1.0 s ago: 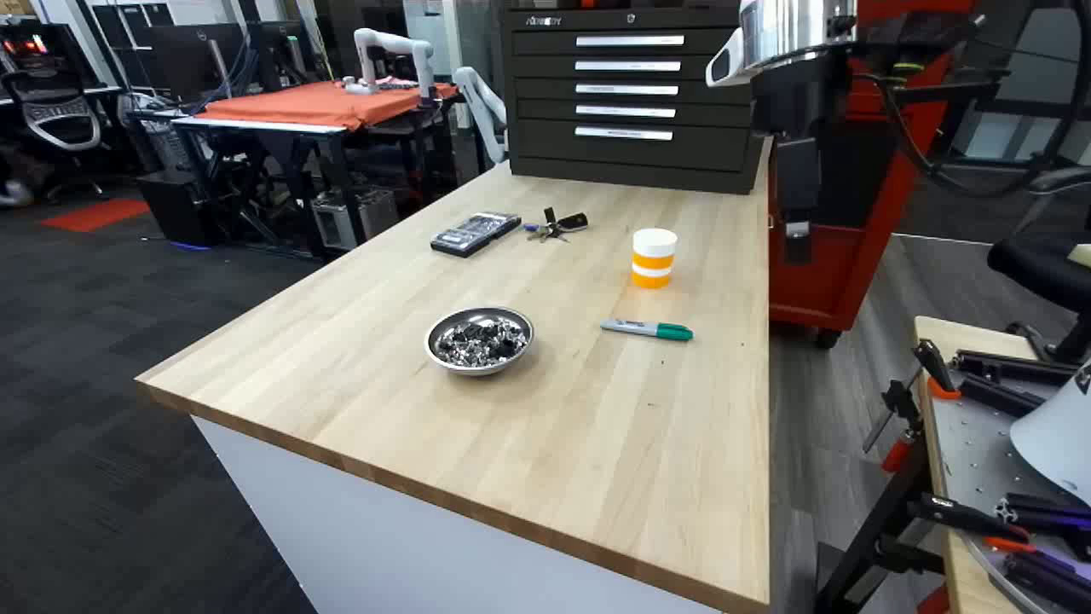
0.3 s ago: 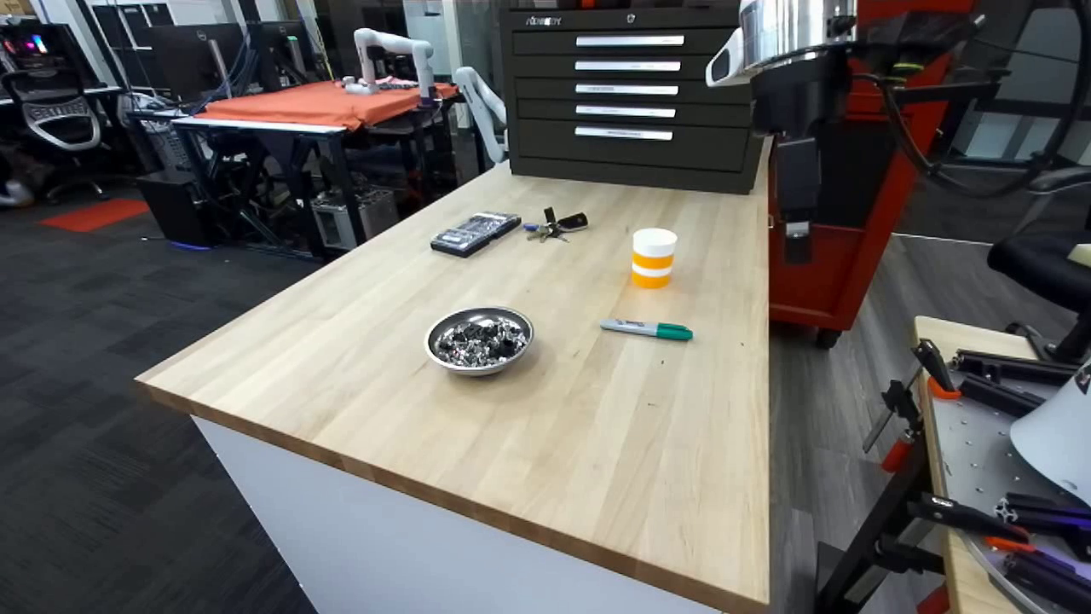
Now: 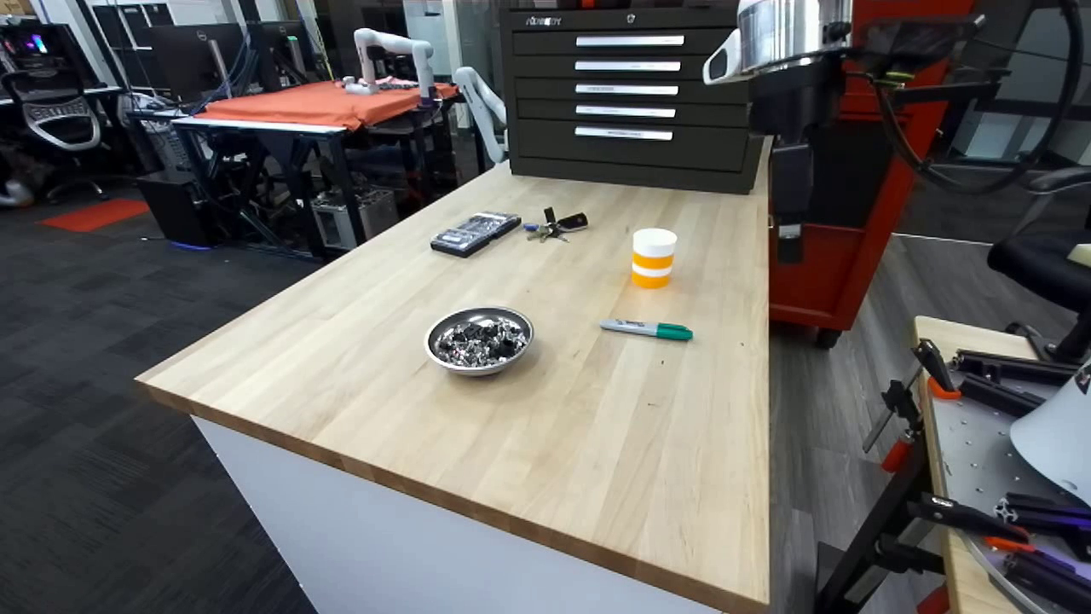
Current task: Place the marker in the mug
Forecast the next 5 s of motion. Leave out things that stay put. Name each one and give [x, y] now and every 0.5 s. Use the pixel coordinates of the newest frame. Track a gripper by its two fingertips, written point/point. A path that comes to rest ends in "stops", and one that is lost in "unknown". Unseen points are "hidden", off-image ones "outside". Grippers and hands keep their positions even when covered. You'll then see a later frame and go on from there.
gray marker with green cap: [648, 329] [648, 329] [648, 329] [648, 329] [648, 329] [648, 329] [648, 329] [648, 330] [648, 330] [648, 331] [669, 309]
black robot gripper: [789, 261]/[782, 227] [746, 260]/[746, 226] [711, 273]/[714, 241] [692, 291]/[698, 258] [683, 307]/[689, 274] [679, 323]/[684, 290] [674, 339]/[680, 305] [670, 343]/[674, 315] [665, 343]/[668, 324] [660, 343]/[662, 332] [681, 319]/[683, 309]

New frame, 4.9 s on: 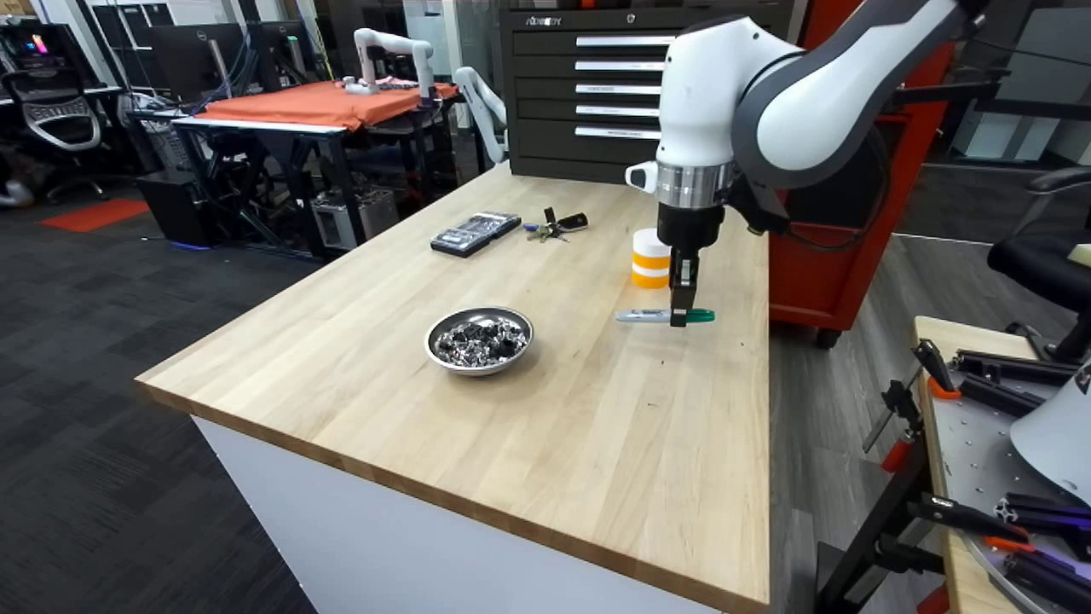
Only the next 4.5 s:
gray marker with green cap: [666, 316] [685, 268] [699, 220] [712, 194] [720, 189] [713, 190] [700, 201] [687, 212] [673, 226] [663, 242]
black robot gripper: [678, 326]/[680, 316] [698, 276]/[700, 266] [713, 227]/[713, 218] [724, 202]/[724, 192] [732, 194]/[732, 186] [722, 195]/[722, 187] [708, 205]/[708, 196] [694, 214]/[694, 206] [683, 223]/[683, 215] [678, 230]/[678, 222]

